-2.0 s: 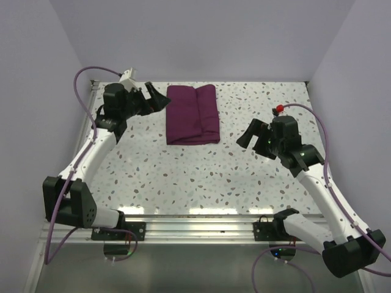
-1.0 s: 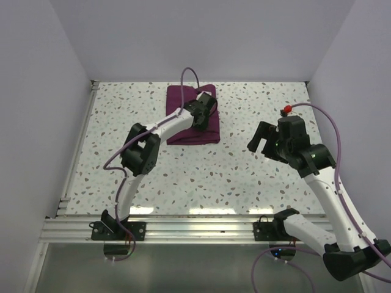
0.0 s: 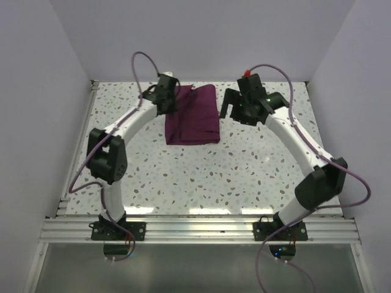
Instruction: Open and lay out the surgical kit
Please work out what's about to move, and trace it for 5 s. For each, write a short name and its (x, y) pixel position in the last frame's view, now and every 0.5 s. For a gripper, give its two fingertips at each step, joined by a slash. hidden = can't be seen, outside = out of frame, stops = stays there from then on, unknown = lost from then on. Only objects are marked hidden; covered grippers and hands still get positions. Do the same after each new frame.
purple wrap cloth: (192, 115) (177, 117) (177, 117) (177, 117) (177, 117) (177, 117) (177, 117) (177, 117) (177, 117) (178, 117) (192, 123)
robot's left gripper: (171, 111)/(171, 111) (133, 146)/(150, 139) (132, 151)/(149, 144) (133, 147)/(149, 139) (138, 141)/(144, 138) (142, 139)/(142, 139) (142, 139)/(142, 139) (143, 139)/(143, 139) (143, 139)/(143, 139) (142, 138)/(142, 138) (138, 143)/(138, 143)
robot's right gripper: (221, 117)/(241, 122) (178, 137)/(197, 136) (175, 137)/(192, 136) (176, 127)/(189, 127) (187, 136)/(187, 136) (202, 120)/(202, 120) (177, 113)/(196, 114) (176, 131)/(190, 130) (185, 134)/(185, 134) (215, 120)/(215, 120) (257, 144)/(257, 144)

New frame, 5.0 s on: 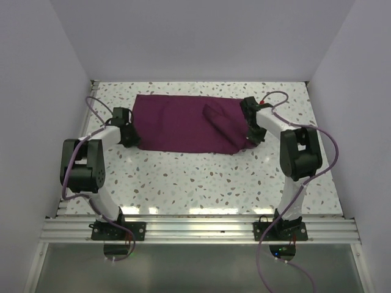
purple wrap cloth: (193, 124) (193, 126) (193, 126) (193, 126) (192, 127) (187, 129) (193, 144) (195, 153) stops
robot's left gripper: (138, 144)/(138, 144) (136, 149)/(136, 149) (129, 150)/(145, 142) (127, 154)/(144, 146) (131, 150)/(139, 146) (123, 126)/(126, 124) (113, 136)/(125, 128) (136, 151)/(150, 144) (145, 145)/(151, 142) (151, 137)/(151, 137) (150, 135)/(150, 135)
robot's right gripper: (258, 144)/(259, 144) (257, 134)/(274, 142) (210, 111)/(227, 114) (200, 110)/(214, 112) (210, 122)/(210, 122) (190, 143)/(190, 143) (226, 208)/(238, 201) (220, 196)/(238, 188) (225, 188)/(244, 180) (224, 186)/(242, 178) (228, 175)/(247, 168)

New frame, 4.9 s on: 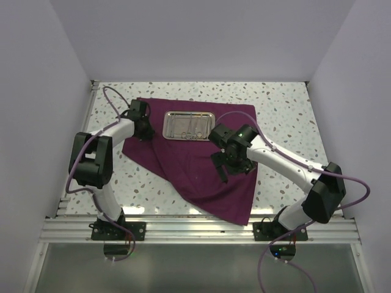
purple wrap cloth: (195, 153) (196, 153) (195, 155) (193, 158) stops
robot's left gripper: (152, 137)/(152, 137) (137, 150)/(137, 150) (125, 186)/(125, 186) (134, 194)/(134, 194) (133, 194)/(133, 194) (137, 174)/(137, 174) (130, 148)/(130, 148) (130, 138)/(148, 132) (129, 148)/(147, 142) (130, 151)/(147, 146) (130, 151)/(147, 146)
robot's right gripper: (227, 181)/(246, 173) (230, 161)/(250, 156) (245, 141)/(264, 146) (240, 123)/(256, 131) (243, 111)/(256, 117) (246, 105)/(246, 105) (251, 103)/(265, 112) (213, 96)/(214, 97) (213, 118)/(218, 119) (206, 128)/(210, 128) (210, 132)/(213, 132)

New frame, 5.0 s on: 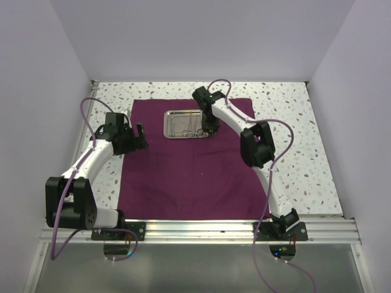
slim steel tweezers: hidden hidden (206, 126) (211, 129) (224, 156) (238, 183) stops
steel tweezers: hidden hidden (207, 126) (210, 125) (218, 128) (226, 131) hidden (226, 131) (226, 131) (231, 138) (236, 149)
robot's left gripper: (130, 151)/(147, 146) (130, 151)/(147, 146) (130, 150)/(148, 146) (131, 144)/(148, 140) (135, 146)/(151, 141) (138, 145)/(154, 140) (137, 145)/(154, 140) (137, 145)/(153, 141) (137, 146)/(153, 142) (136, 141)/(153, 136) (153, 126)/(170, 121)
robot's right gripper: (210, 133)/(213, 133) (210, 135)/(211, 135) (209, 133)/(210, 133) (215, 127)/(216, 127) (236, 183)/(237, 183) (230, 190)/(246, 191) (217, 141)/(231, 141) (217, 129)/(228, 128) (225, 135)/(233, 135) (226, 135)/(226, 135) (235, 151)/(235, 151)

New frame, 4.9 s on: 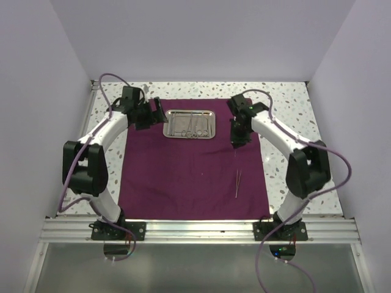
steel tweezers: (235, 145) (240, 178) (241, 188) stops
steel tweezers: (210, 125) (210, 125) (210, 125) (210, 125) (210, 125) (210, 125) (211, 125) (212, 125) (216, 131) (230, 164) (240, 187)
robot's left gripper: (151, 126)/(168, 121) (184, 120)/(200, 118) (202, 117)/(216, 117) (206, 124)/(218, 124) (208, 124)/(215, 124) (210, 125)/(214, 124) (214, 124)/(215, 123) (216, 123)/(217, 123) (213, 126)/(213, 126) (236, 163)/(236, 163) (236, 183)/(241, 183)
robot's right gripper: (235, 148)/(235, 148) (234, 190)/(244, 190) (230, 168)/(245, 169) (240, 171)/(256, 172) (244, 174)/(261, 175) (247, 175)/(264, 175) (249, 175)/(265, 175) (248, 176)/(265, 176) (249, 173)/(266, 174) (255, 156)/(279, 161) (263, 166)/(288, 171)

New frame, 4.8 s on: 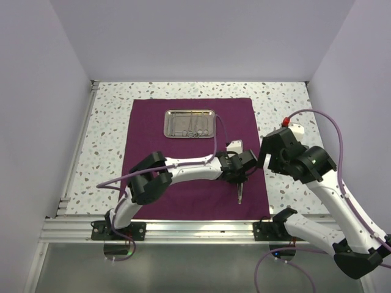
robot's left gripper: (240, 180)/(241, 180) (235, 180)/(244, 180) (209, 128)/(218, 127) (199, 122)/(207, 122) (201, 124)/(207, 124) (200, 125)/(203, 125) (201, 128)/(201, 128) (209, 130)/(209, 130) (206, 136)/(209, 136) (208, 130)/(215, 130) (204, 129)/(210, 129)
robot's right gripper: (261, 162)/(287, 167) (265, 163)/(290, 169) (257, 159)/(282, 163) (258, 154)/(283, 159) (260, 155)/(285, 158) (262, 155)/(288, 159) (266, 158)/(292, 163) (262, 161)/(288, 165) stops

